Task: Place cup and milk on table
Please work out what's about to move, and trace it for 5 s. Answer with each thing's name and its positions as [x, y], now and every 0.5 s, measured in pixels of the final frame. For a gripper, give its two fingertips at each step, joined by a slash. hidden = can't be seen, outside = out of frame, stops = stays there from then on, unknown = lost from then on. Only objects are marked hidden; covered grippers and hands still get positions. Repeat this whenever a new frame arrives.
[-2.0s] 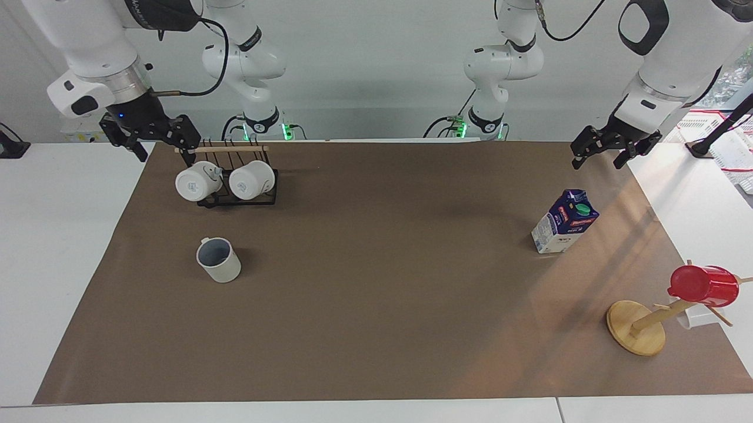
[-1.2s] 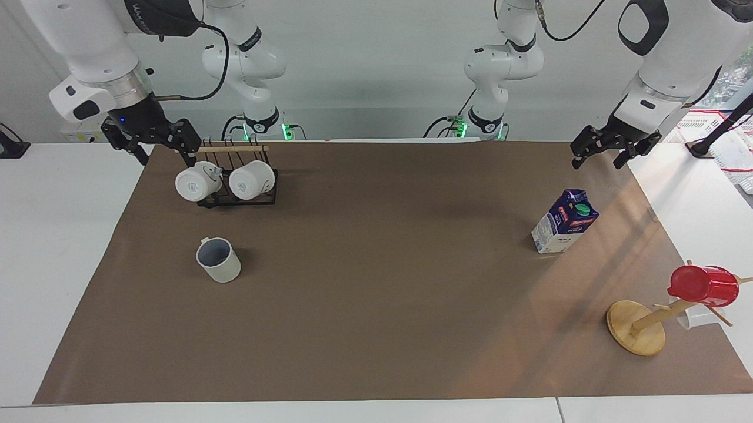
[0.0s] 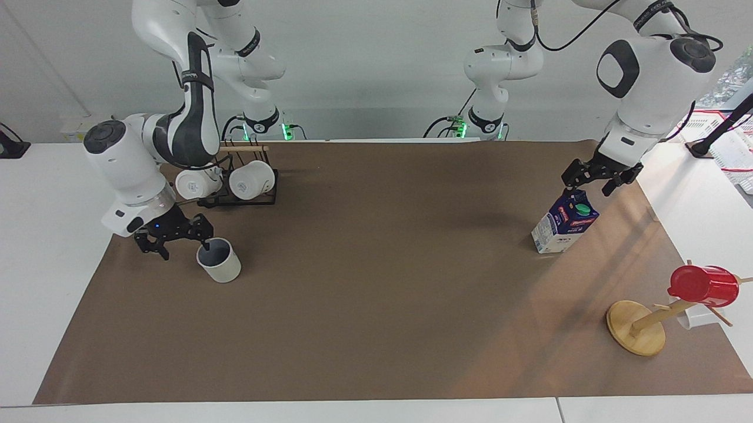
white cup with dark interior: [219, 260] [219, 260] [219, 260] [220, 260] [218, 247] [309, 242] [350, 238] [365, 238] stops
blue and white milk carton: [565, 222] [565, 222] [565, 222] [565, 222] [565, 223] [579, 210] [586, 199] [586, 193] [586, 194] [585, 194] [552, 201]
robot's left gripper: [569, 196]/[605, 194] [566, 209]/[598, 205] [564, 213]/[596, 208] [567, 216]/[590, 211] [572, 216]/[585, 213] [587, 199]/[601, 197] [598, 181]/[613, 179] [595, 178]/[610, 176] [595, 179]/[611, 177] [594, 179]/[609, 178] [574, 184]/[590, 184]
robot's right gripper: [168, 257]/[206, 248] [181, 263]/[212, 255] [199, 265]/[212, 262] [203, 265]/[210, 263] [200, 252]/[202, 251] [294, 247]/[296, 246] [342, 236]/[343, 236] [351, 239]/[353, 239] [351, 242]/[352, 242] [334, 238]/[357, 236] [251, 202]/[292, 204]

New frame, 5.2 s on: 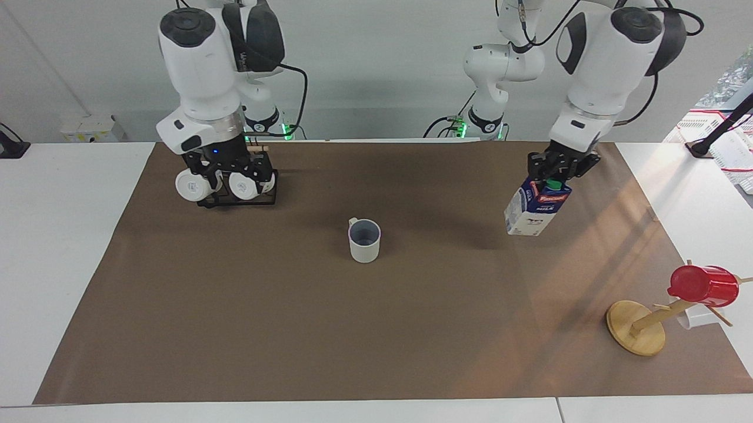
blue and white milk carton: [537, 204] [466, 214] [436, 224] [414, 232] [406, 229] stops
robot's left gripper: [540, 190]/[556, 189] [461, 199]/[477, 197] [420, 214]/[436, 211] [407, 222]/[422, 219] [399, 220]/[413, 217] [398, 221]/[412, 218] [389, 214]/[424, 208] [444, 178]/[481, 170] [541, 179]/[579, 175] [590, 157]/[630, 154] [587, 154]/[626, 151]
robot's right gripper: [216, 186]/[258, 190] [157, 161]/[200, 166] [159, 150]/[203, 153] [143, 154]/[189, 152] [149, 151]/[195, 150] stops

